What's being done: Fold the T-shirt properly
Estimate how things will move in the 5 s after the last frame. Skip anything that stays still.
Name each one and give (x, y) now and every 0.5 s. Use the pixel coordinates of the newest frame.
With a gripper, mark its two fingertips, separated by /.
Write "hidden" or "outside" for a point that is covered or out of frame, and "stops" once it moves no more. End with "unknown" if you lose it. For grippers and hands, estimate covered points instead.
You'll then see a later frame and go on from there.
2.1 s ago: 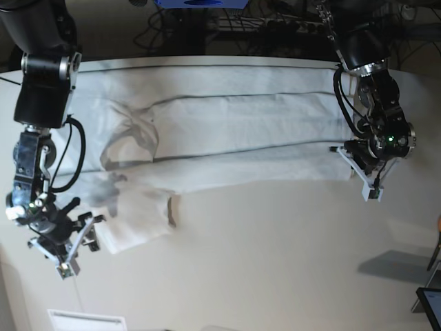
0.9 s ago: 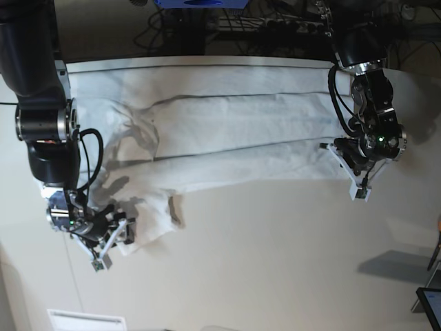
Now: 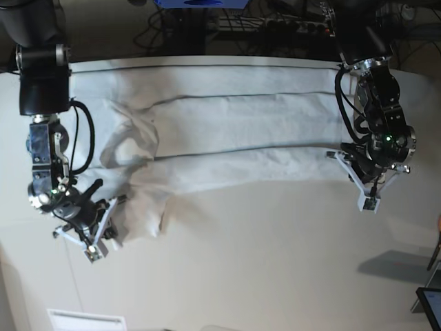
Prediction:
white T-shirt: (187, 134) (188, 131) (189, 128) (190, 125) stops
robot's left gripper: (352, 171)/(351, 170) (352, 162)/(350, 161) (351, 160)/(349, 159) (350, 160)/(348, 159) (345, 156)/(344, 154) (346, 151)/(345, 149) (350, 139)/(349, 137) (354, 139)/(347, 130) (382, 144)/(372, 135) (415, 122)/(409, 119) (396, 87)/(396, 87)
robot's right gripper: (117, 233)/(116, 233) (93, 199)/(91, 200) (104, 149)/(102, 149) (86, 134)/(84, 134) (90, 118)/(88, 119) (92, 115)/(90, 115) (92, 111)/(90, 112) (100, 101)/(87, 106) (75, 99)/(60, 101) (78, 134)/(63, 141) (99, 158)/(84, 168)

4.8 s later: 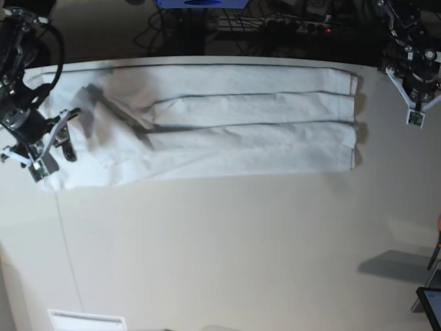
white T-shirt: (189, 122) (189, 122) (189, 123) (190, 131) (192, 140) (192, 143) (190, 146) (187, 148) stops
robot's left gripper: (412, 96)/(411, 96) (363, 85)/(363, 85) (350, 113)/(350, 113) (345, 126)/(344, 126) (352, 137)/(352, 137) (352, 145)/(352, 145) (343, 162)/(343, 162) (410, 154)/(409, 154) (416, 131)/(382, 133) (379, 145)/(350, 149) (345, 159)/(323, 163)
robot's right gripper: (79, 155)/(64, 164) (75, 143)/(71, 145) (78, 128)/(78, 128) (84, 125)/(84, 125) (87, 144)/(87, 144) stops

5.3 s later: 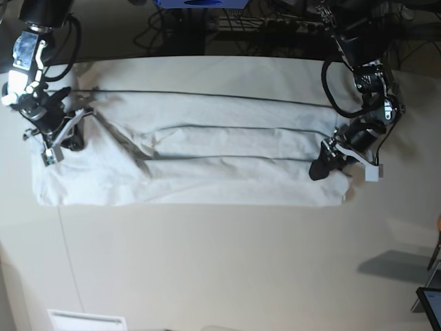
white T-shirt: (187, 150) (189, 149) (183, 151) (168, 153) (157, 152) (152, 151) (147, 150) stops
robot's left gripper: (323, 167)/(310, 170) (321, 163)/(318, 163) (308, 187)/(305, 186) (253, 187)/(250, 185) (219, 173)/(216, 173) (207, 171)/(204, 170) (196, 170)/(184, 163) (212, 178)/(207, 173) (316, 172)/(316, 172) (366, 134)/(366, 134) (352, 117)/(352, 117)
robot's right gripper: (84, 143)/(84, 143) (84, 143)/(84, 143) (84, 143)/(84, 143) (84, 143)/(84, 144) (84, 143)/(84, 143) (84, 143)/(84, 143) (84, 143)/(84, 143) (83, 144)/(83, 144) (80, 151)/(78, 151) (124, 162)/(105, 175) (158, 185)/(137, 199)

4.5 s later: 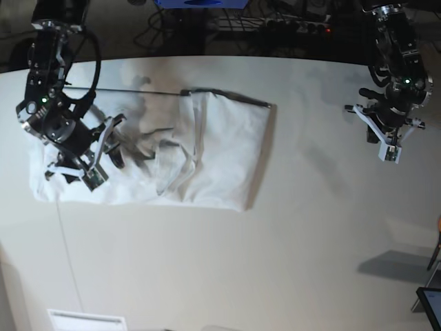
robot's left gripper: (366, 134)/(366, 134) (352, 117)/(352, 117) (350, 117)/(350, 117) (350, 117)/(350, 117) (350, 117)/(350, 117) (350, 117)/(350, 117) (349, 111)/(349, 111) stops
robot's right gripper: (124, 162)/(105, 175) (158, 185)/(137, 199) (175, 180)/(156, 193) (188, 176)/(170, 189) (190, 176)/(172, 188) (163, 188)/(144, 198) (173, 184)/(155, 193) (179, 181)/(161, 189) (179, 187)/(178, 188) (173, 200)/(172, 200) (174, 187)/(167, 190)

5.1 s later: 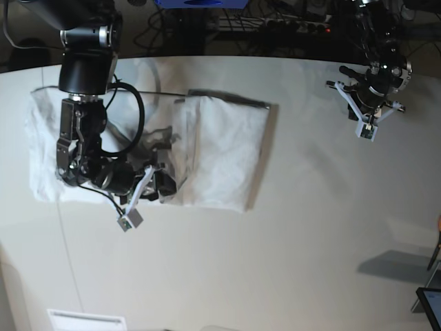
white T-shirt: (145, 150) (145, 150) (145, 150) (154, 148) (156, 148) (156, 148) (156, 148) (156, 148) (158, 148) (158, 147) (147, 146)
robot's left gripper: (349, 111)/(349, 111) (309, 149)/(309, 149) (242, 173)/(242, 173) (251, 162)/(251, 161) (269, 169)/(268, 169) (326, 152)/(326, 152) (313, 143)/(313, 143) (291, 147)/(291, 147) (279, 150)/(279, 150) (264, 148)/(263, 148) (247, 145)/(247, 145)
robot's right gripper: (176, 188)/(164, 192) (140, 195)/(123, 201) (137, 141)/(136, 141) (65, 152)/(64, 152) (34, 154)/(12, 152) (35, 154)/(14, 149) (33, 154)/(18, 145) (62, 156)/(45, 150) (84, 150)/(66, 147) (78, 142)/(76, 141) (65, 145)/(62, 145)

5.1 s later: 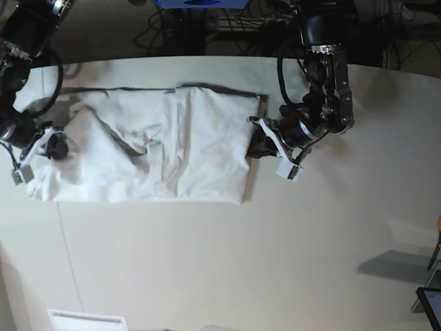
white T-shirt: (145, 146) (145, 154) (153, 158) (171, 159) (176, 160) (181, 161) (184, 162) (183, 162) (184, 160) stops
robot's left gripper: (248, 147)/(247, 147) (241, 149)/(240, 149) (233, 151)/(233, 151) (230, 157)/(229, 157) (230, 157)/(229, 156) (230, 156)/(229, 156) (230, 156)/(230, 155) (230, 155)/(230, 155) (242, 156)/(242, 156) (292, 146)/(292, 146) (302, 144)/(302, 144)
robot's right gripper: (67, 153)/(64, 154) (80, 169)/(76, 171) (114, 168)/(110, 170) (156, 162)/(152, 164) (182, 161)/(178, 162) (193, 160)/(189, 162) (220, 162)/(216, 164) (214, 164)/(209, 167) (261, 150)/(234, 171) (216, 179)/(215, 179) (219, 190)/(218, 191)

